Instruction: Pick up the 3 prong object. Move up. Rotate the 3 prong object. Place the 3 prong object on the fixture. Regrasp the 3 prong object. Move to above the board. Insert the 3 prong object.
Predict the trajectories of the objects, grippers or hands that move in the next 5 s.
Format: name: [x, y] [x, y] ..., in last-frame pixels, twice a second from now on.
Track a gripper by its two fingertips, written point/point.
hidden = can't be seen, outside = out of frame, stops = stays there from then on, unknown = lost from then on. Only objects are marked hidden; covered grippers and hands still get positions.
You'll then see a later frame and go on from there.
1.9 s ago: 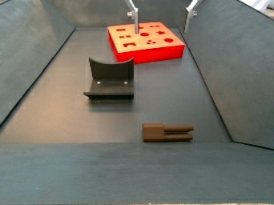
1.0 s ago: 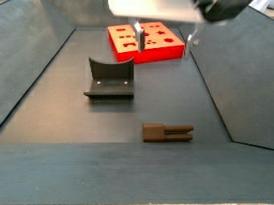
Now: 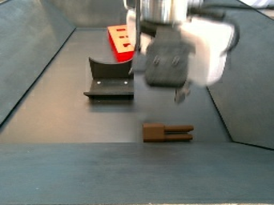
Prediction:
brown three-prong object: [166, 133] [166, 133] [165, 131] [165, 130] [165, 128] [166, 126] [167, 126] [172, 120] [179, 101] [187, 80] [192, 66]
gripper: [151, 81]/[177, 99] [144, 100]/[162, 123] [143, 112]/[157, 138] [139, 111]/[144, 137] [147, 112]/[145, 139] [151, 120]/[150, 132] [152, 121]/[151, 134] [151, 118]/[151, 131] [156, 101]/[156, 113] [173, 72]/[175, 81] [174, 64]/[173, 72]

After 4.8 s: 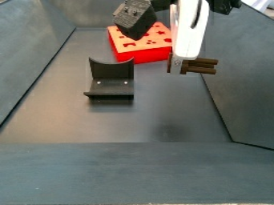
brown three-prong object: [191, 65] [192, 68] [191, 70] [186, 70] [180, 72] [177, 83] [174, 95] [172, 101] [170, 104] stops
gripper: [173, 63]/[174, 72] [176, 64]/[172, 71] [178, 65]/[169, 70] [180, 66]/[167, 69] [181, 67]/[166, 68] [181, 73]/[166, 73] [178, 90]/[163, 90] [184, 98]/[153, 98] [186, 85]/[154, 85] [191, 68]/[155, 67] [189, 65]/[159, 71]

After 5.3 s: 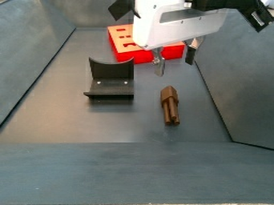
gripper: [187, 64]/[161, 73] [182, 62]/[166, 76] [176, 60]/[172, 78] [170, 60]/[179, 79] [165, 60]/[185, 78] [160, 62]/[190, 76] [157, 64]/[192, 73] [156, 67]/[192, 70] [156, 72]/[192, 73] [155, 87]/[188, 88] [153, 99]/[184, 100]

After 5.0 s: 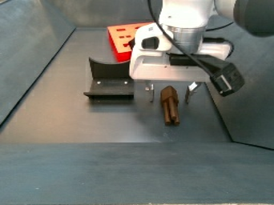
brown three-prong object: [170, 104] [172, 98] [175, 81] [178, 62] [181, 42] [172, 34] [150, 36] [134, 37] [117, 24] [111, 24] [110, 29]
gripper: [153, 99]/[184, 100] [162, 93]/[176, 93] [164, 79]/[179, 80] [166, 61]/[182, 62] [170, 37]/[189, 38] [158, 35]/[176, 36] [140, 37]/[158, 38] [125, 37]/[142, 39] [111, 22]/[127, 24] [100, 20]/[117, 21] [101, 18]/[118, 19]

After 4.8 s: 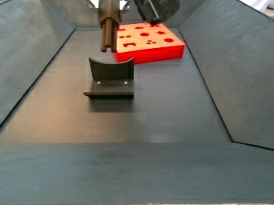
brown three-prong object: [109, 25] [111, 34] [111, 61] [110, 72] stops
gripper: [101, 18]/[118, 19] [103, 26]/[119, 26] [104, 54]/[119, 54] [104, 62]/[117, 62] [94, 60]/[125, 60] [89, 36]/[123, 37] [87, 14]/[123, 14] [90, 5]/[125, 4] [89, 8]/[125, 5] stops

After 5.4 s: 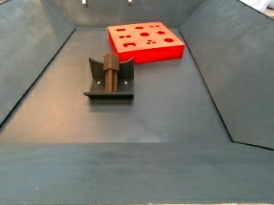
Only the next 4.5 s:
brown three-prong object: [111, 72] [111, 72] [111, 72] [111, 72] [111, 72] [112, 72] [112, 62] hidden hidden hidden
gripper: [89, 6]/[128, 5] [89, 5]/[128, 3] [94, 28]/[130, 24] [97, 52]/[130, 48] [99, 68]/[129, 65] [98, 70]/[128, 67] [105, 61]/[119, 59] [104, 41]/[121, 38] [102, 13]/[120, 9] outside

